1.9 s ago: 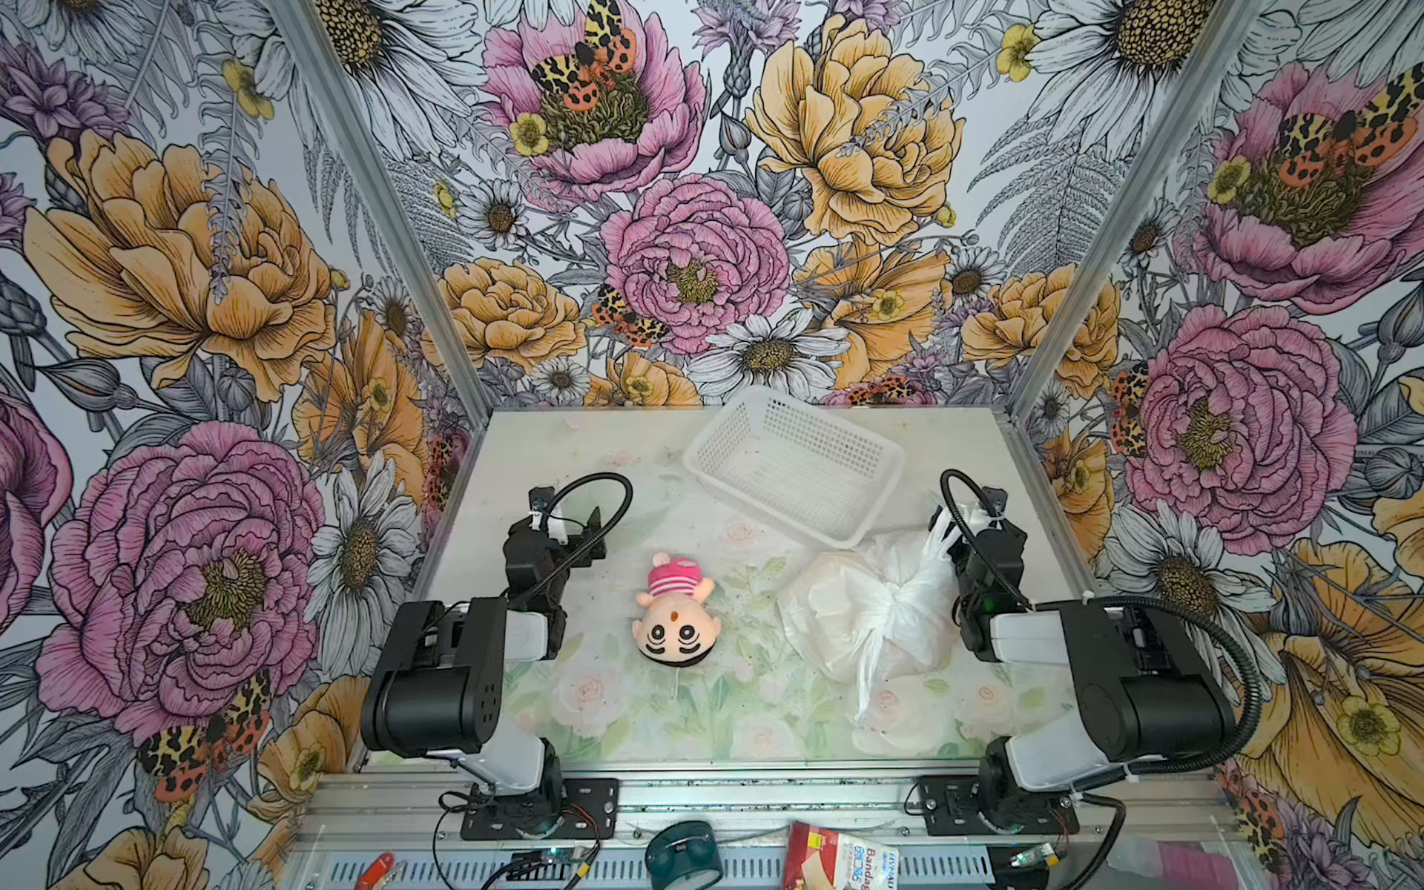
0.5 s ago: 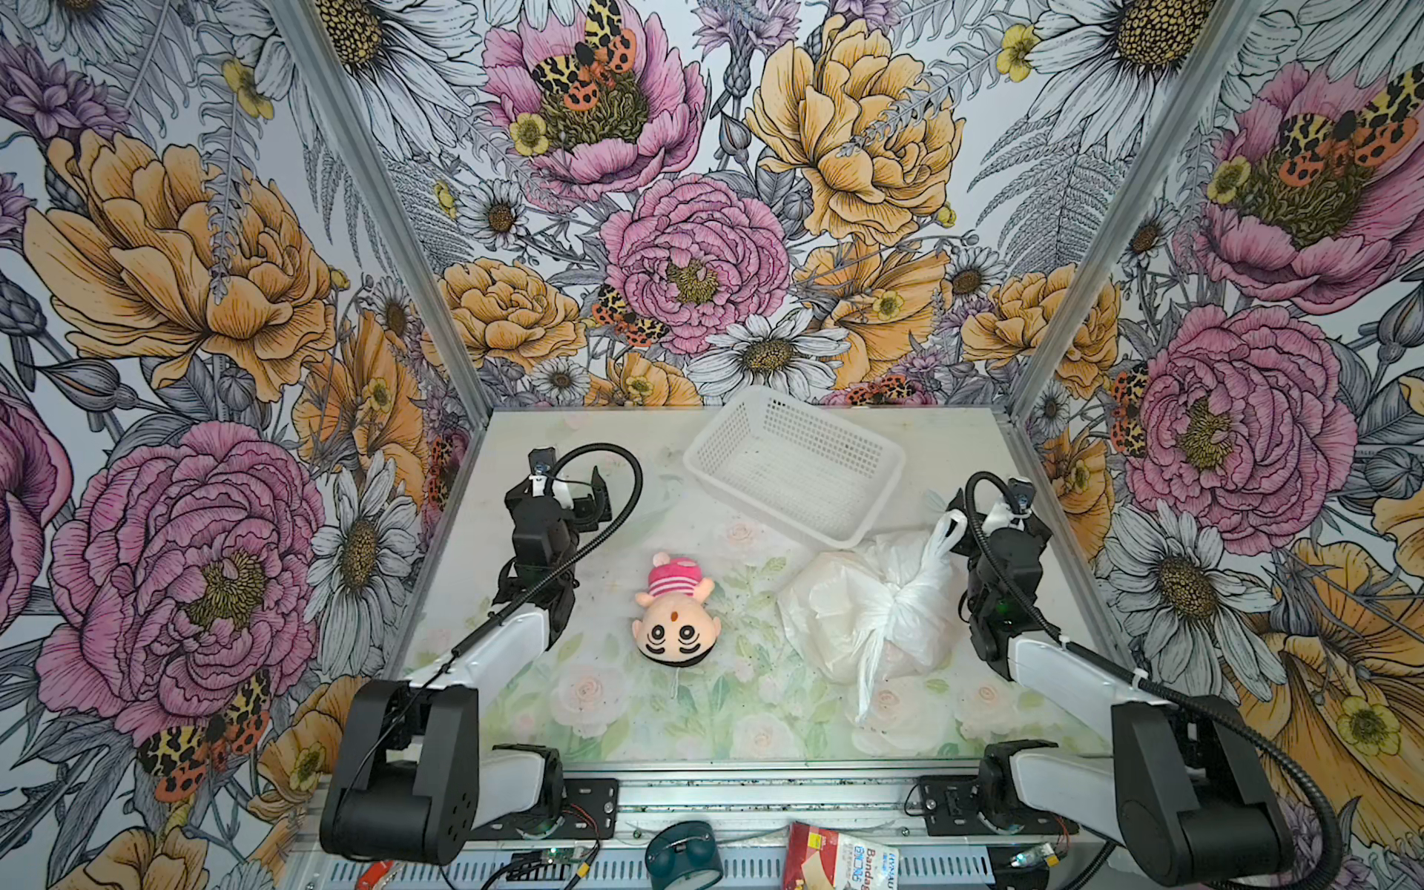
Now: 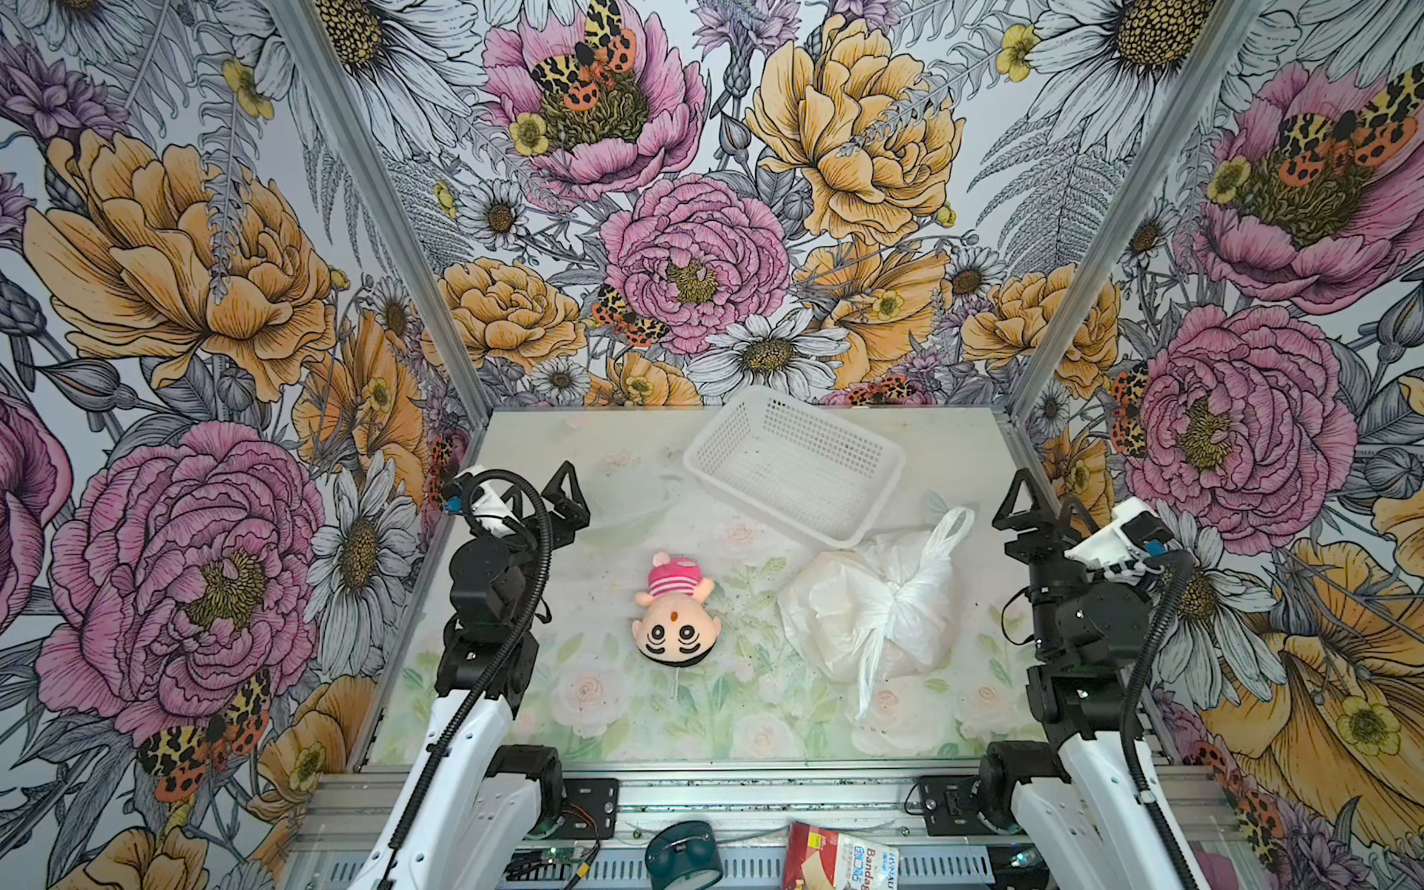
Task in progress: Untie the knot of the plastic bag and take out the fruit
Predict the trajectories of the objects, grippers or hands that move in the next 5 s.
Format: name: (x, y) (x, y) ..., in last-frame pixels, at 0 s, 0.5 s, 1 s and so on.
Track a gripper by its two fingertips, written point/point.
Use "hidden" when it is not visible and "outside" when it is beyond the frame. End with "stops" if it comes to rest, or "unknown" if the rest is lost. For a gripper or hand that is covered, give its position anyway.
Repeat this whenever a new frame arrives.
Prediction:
white plastic bag: (872, 610) (872, 610) (872, 610) (872, 610) (870, 610) (864, 607) (858, 602) (852, 596) (844, 593) (829, 586) (818, 572)
red fruit: hidden hidden hidden hidden hidden hidden hidden (863, 645) (852, 638) (831, 632) (815, 627)
robot's left gripper: (521, 486)/(572, 466) (630, 486)/(676, 484) (735, 513)/(781, 538) (792, 539)/(833, 569) (826, 567)/(867, 605) (835, 574)/(874, 610) (851, 591)/(863, 600) (831, 568)/(831, 568) (796, 545)/(796, 545) (760, 530)/(760, 530) (722, 516)/(722, 516)
robot's right gripper: (1019, 470)/(1065, 497) (933, 449)/(971, 465) (909, 558)/(958, 572) (900, 569)/(949, 581) (907, 583)/(910, 583) (904, 579)/(905, 579) (888, 576)/(889, 576) (889, 571)/(890, 571) (903, 571)/(904, 571) (913, 569)/(914, 569) (938, 571)/(939, 572)

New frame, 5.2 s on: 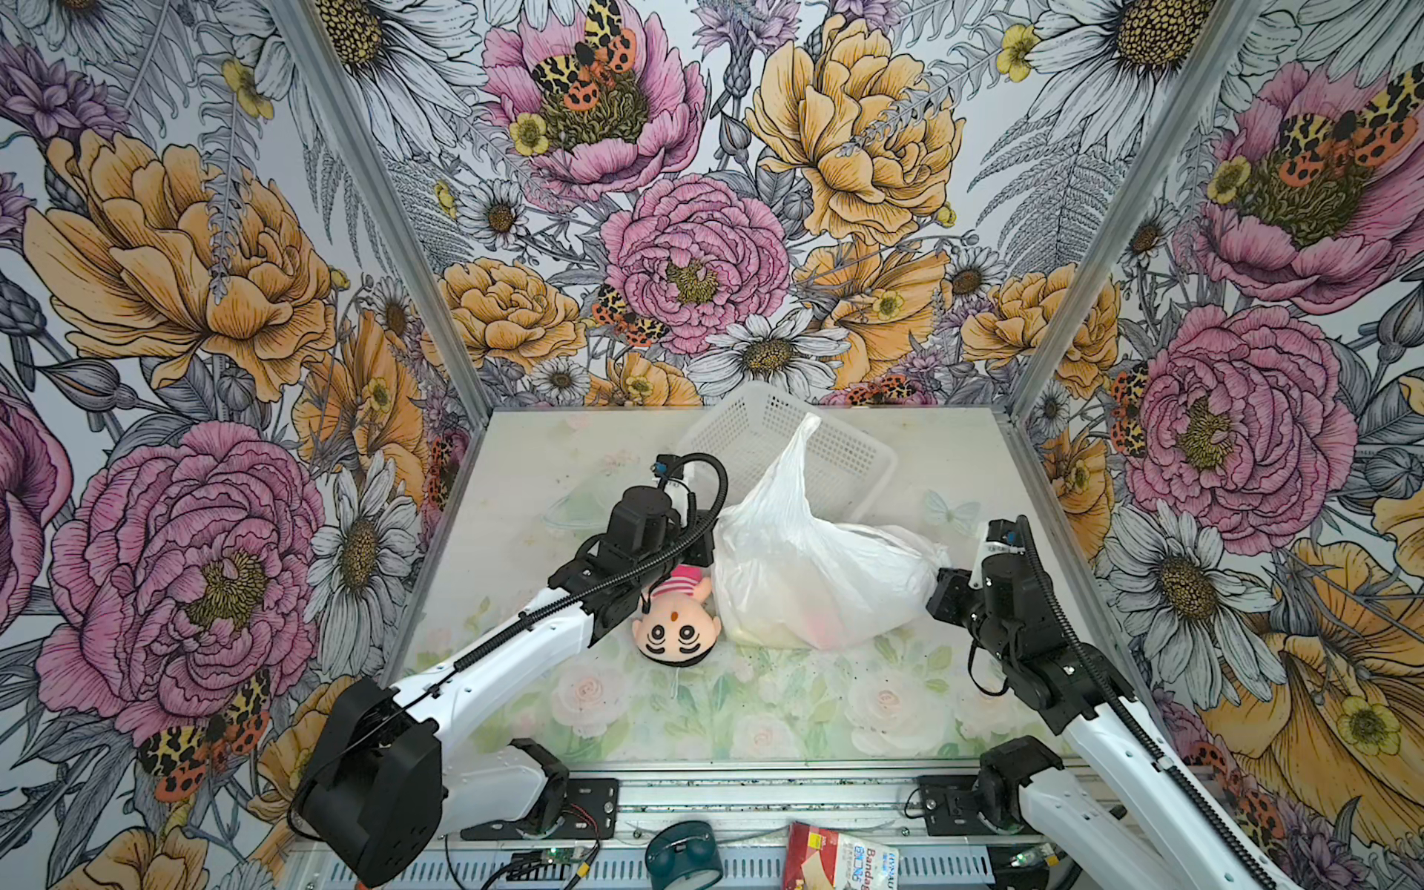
white plastic bag: (814, 565) (810, 565) (799, 568) (797, 573) (796, 575) (792, 579) (796, 586) (797, 591) (797, 594) (799, 594) (810, 594)
robot's left gripper: (715, 514)/(715, 514) (706, 517)/(706, 517) (699, 508)/(704, 508) (705, 506)/(763, 529) (713, 499)/(773, 523) (745, 508)/(800, 540) (768, 517)/(821, 555) (807, 518)/(856, 563) (834, 537)/(839, 542) (793, 525)/(793, 525) (781, 527)/(781, 527)
robot's right gripper: (942, 572)/(943, 572) (945, 569)/(946, 569) (927, 566)/(974, 578) (861, 559)/(907, 565) (861, 567)/(870, 568) (828, 596)/(829, 596) (818, 645)/(819, 645) (845, 622)/(866, 617) (850, 628)/(877, 623) (878, 601)/(917, 595) (865, 559)/(930, 560)

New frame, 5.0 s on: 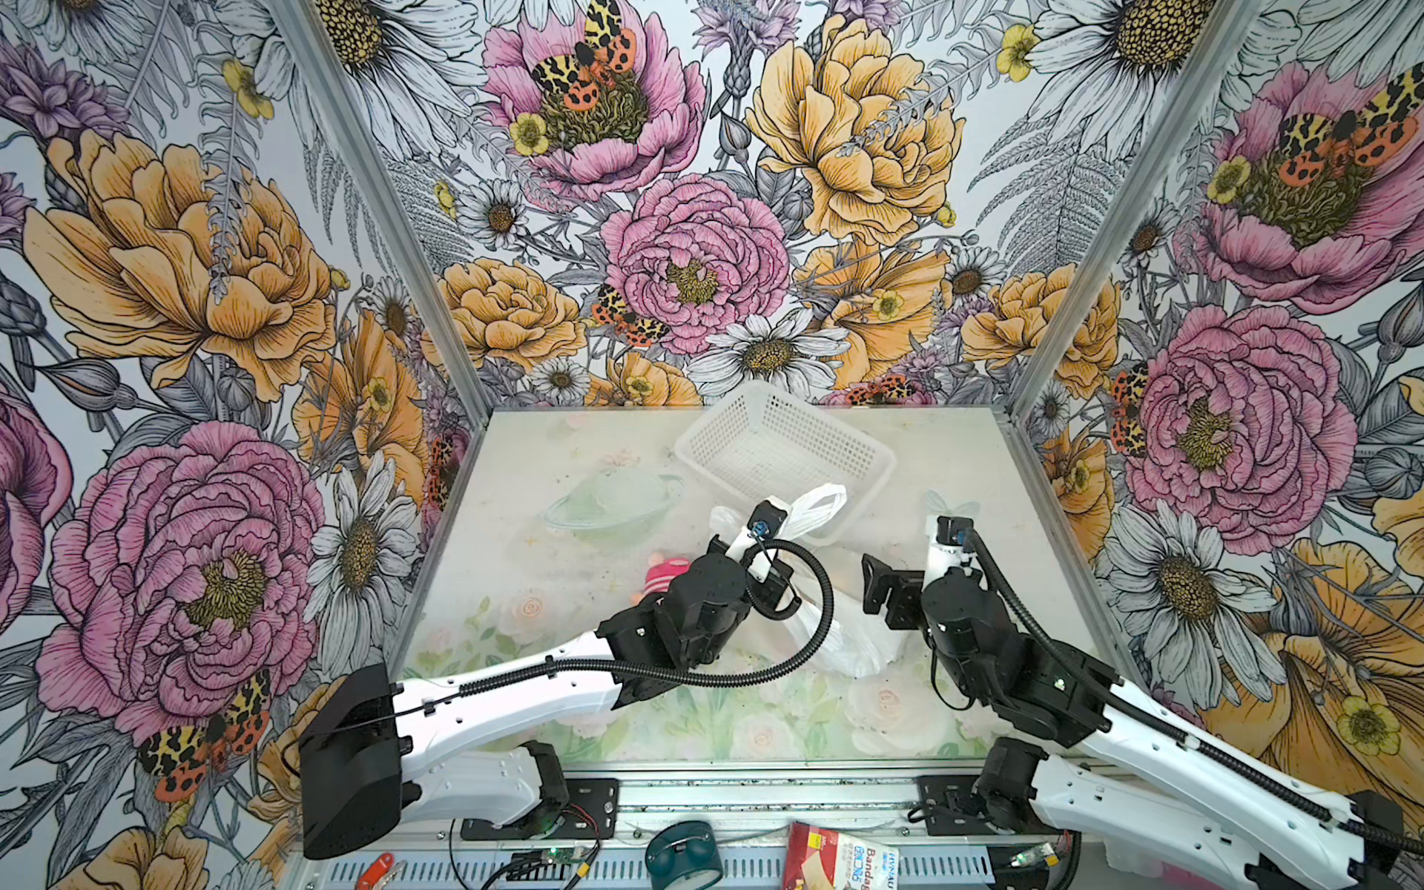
white plastic bag: (810, 594) (809, 594) (808, 591) (798, 574) (737, 539) (715, 545) (703, 548) (681, 532) (651, 506) (610, 492) (612, 501)
doll in pink striped outfit: (665, 612) (665, 612) (665, 612) (662, 609) (646, 597) (638, 599) (633, 604) (632, 606) (632, 607) (639, 595) (641, 593)
robot's left gripper: (781, 527)/(781, 527) (781, 526)/(781, 526) (781, 526)/(781, 526) (736, 493)/(736, 493) (677, 409)/(677, 409) (657, 494)/(657, 494) (629, 489)/(629, 489) (616, 488)/(616, 488) (540, 436)/(540, 436) (515, 401)/(515, 401) (570, 538)/(571, 537)
robot's right gripper: (865, 559)/(930, 560) (855, 555)/(917, 557) (855, 572)/(884, 572) (864, 516)/(865, 516) (800, 482)/(819, 484) (754, 476)/(792, 474) (701, 524)/(740, 516) (721, 498)/(722, 498) (701, 420)/(702, 420) (658, 381)/(659, 381) (723, 503)/(724, 502)

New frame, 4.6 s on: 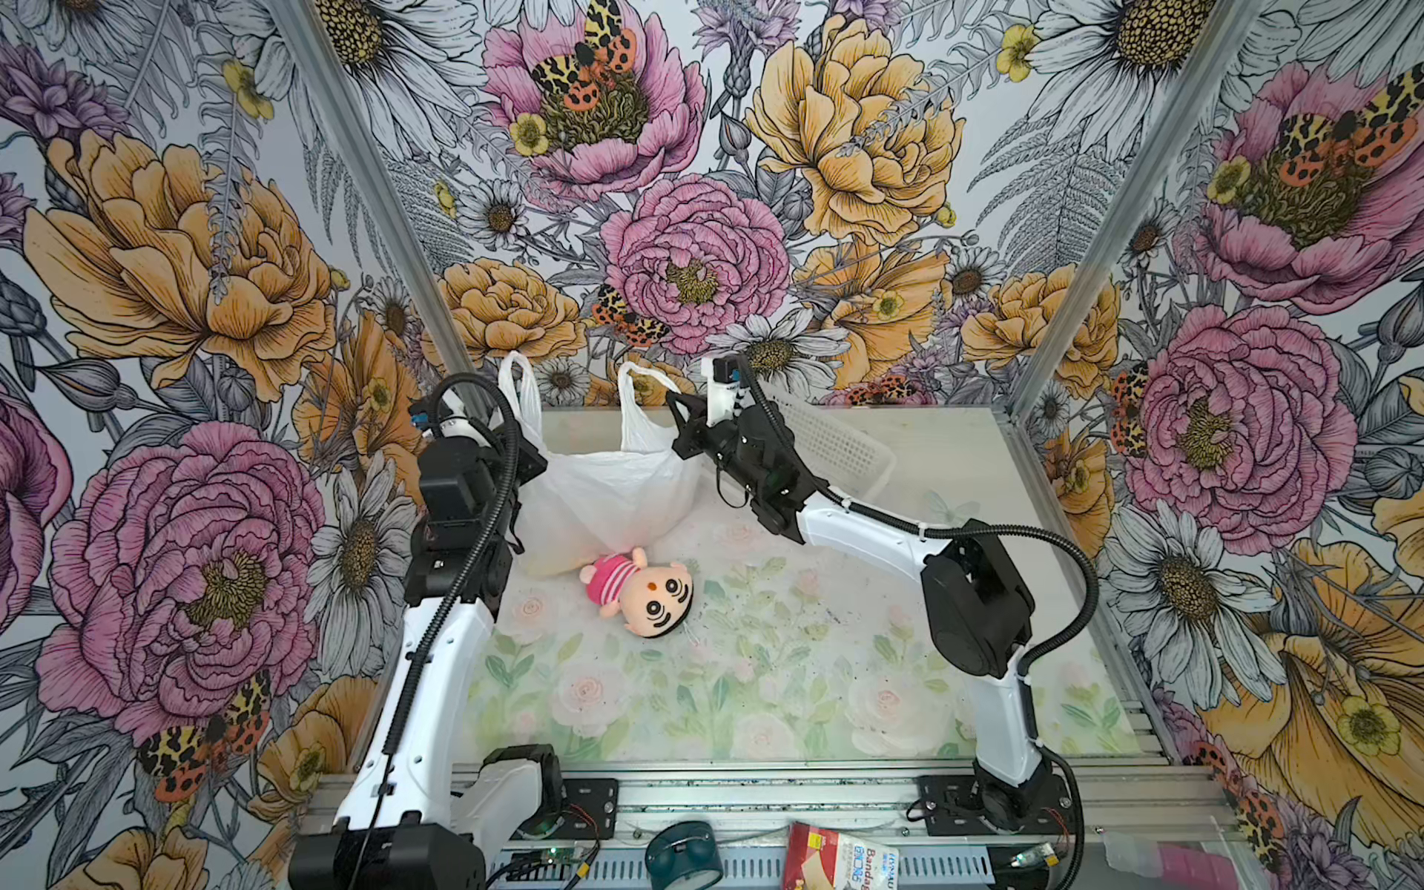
white plastic bag: (601, 489) (615, 504) (629, 518) (642, 531) (648, 539) (656, 543) (663, 542) (662, 531) (660, 522) (655, 508) (647, 489)
yellow fruit: hidden hidden hidden (613, 545) (618, 547) hidden hidden (666, 538) (673, 527) hidden hidden
robot's left gripper: (516, 420)/(516, 420) (561, 544)/(571, 538) (477, 425)/(544, 407) (604, 390)/(656, 417) (662, 494)/(687, 531) (646, 523)/(665, 565) (649, 537)/(652, 545) (642, 484)/(642, 484) (638, 465)/(638, 465) (634, 451)/(634, 451) (636, 380)/(636, 380)
robot's right gripper: (669, 391)/(669, 391) (725, 515)/(726, 515) (741, 515)/(742, 515) (731, 532)/(732, 531) (741, 531)/(742, 531) (755, 528)/(756, 528) (754, 526)/(755, 526) (756, 523)/(757, 522) (742, 528)/(785, 519) (733, 484)/(756, 477) (731, 472)/(751, 466)

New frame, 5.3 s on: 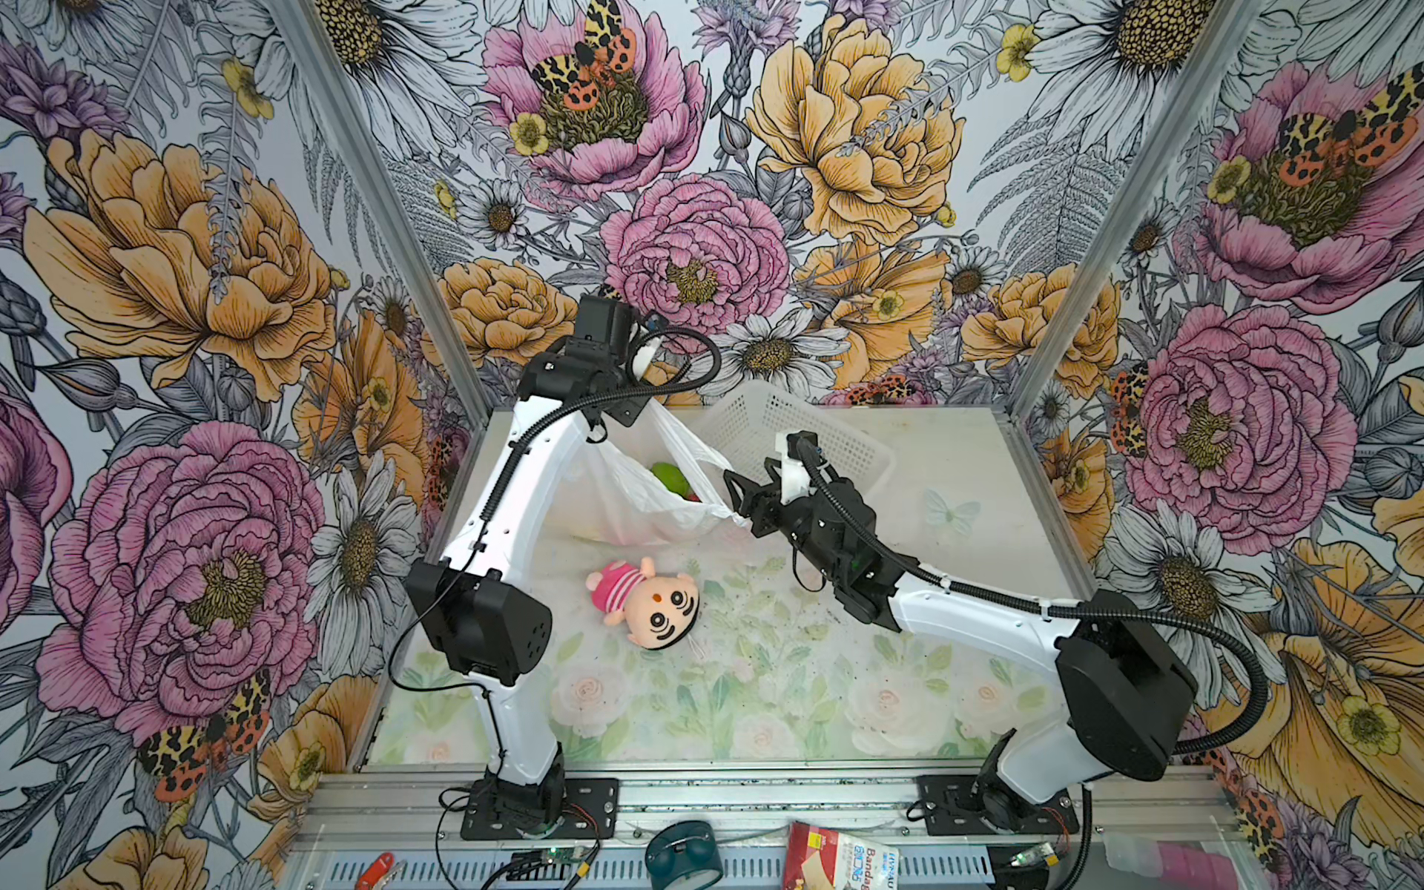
white plastic bag: (639, 483) (639, 507) (672, 523) (669, 530) (673, 534) (691, 531) (698, 530) (675, 522) stops
doll in pink striped outfit: (647, 603) (645, 605) (654, 632) stops
yellow fruit: hidden (627, 496) (670, 523) (682, 541) (690, 543) hidden hidden (668, 530) stops
green fruit: (670, 481) (665, 501) (705, 530) hidden (725, 550) (732, 539) hidden (705, 532) stops
red fruit: (692, 501) (694, 523) (730, 550) hidden (750, 567) hidden hidden (732, 554) (730, 554) hidden hidden
robot's left gripper: (622, 386)/(622, 386) (626, 441)/(626, 441) (658, 446)/(658, 446) (679, 457)/(679, 457) (677, 463)/(677, 463) (674, 453)/(674, 453) (676, 452)/(676, 452) (662, 443)/(662, 443) stops
robot's right gripper: (728, 473)/(765, 462) (734, 492)/(778, 476) (748, 502)/(800, 469) (715, 553)/(761, 500) (710, 568)/(757, 506) (793, 492)/(857, 464) (824, 472)/(867, 460) (729, 478)/(773, 456) (699, 536)/(745, 483) (659, 620)/(683, 550) (661, 570)/(689, 517)

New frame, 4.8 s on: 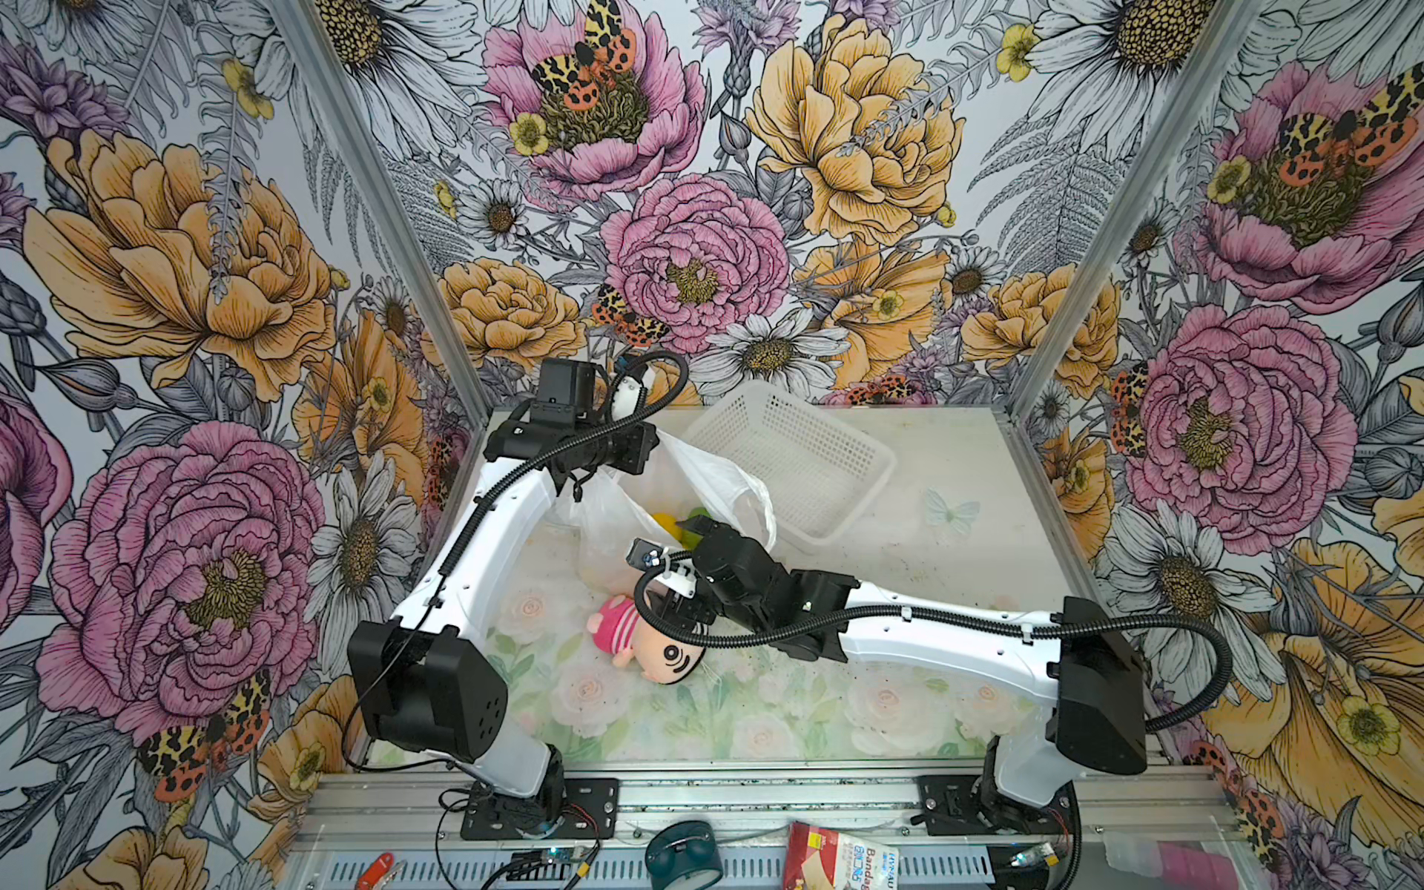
white plastic bag: (665, 518) (668, 516) (662, 500) (657, 483) (657, 482) (664, 497) (665, 505) (649, 496) (634, 481) stops
yellow fruit: (668, 530) hidden hidden hidden hidden hidden (662, 498) (653, 498) (645, 498) hidden hidden
green fruit: (705, 532) (705, 523) (696, 508) (686, 493) (681, 491) (682, 504) hidden hidden hidden hidden hidden
robot's left gripper: (657, 439)/(657, 439) (656, 439)/(657, 439) (651, 431)/(651, 431) (651, 365)/(651, 365) (647, 421)/(647, 421) (650, 414)/(650, 414) (664, 419)/(664, 419) (648, 427)/(648, 427) (616, 376)/(616, 376) (646, 401)/(654, 403) (619, 363)/(659, 386)
robot's right gripper: (652, 588)/(680, 526) (670, 558)/(704, 505) (682, 554)/(683, 553) (686, 505)/(687, 504) (700, 525)/(700, 525) (704, 575)/(715, 542) (646, 536)/(673, 501) (639, 566)/(640, 565) (652, 509)/(652, 509) (681, 579)/(689, 554) (645, 553)/(666, 518)

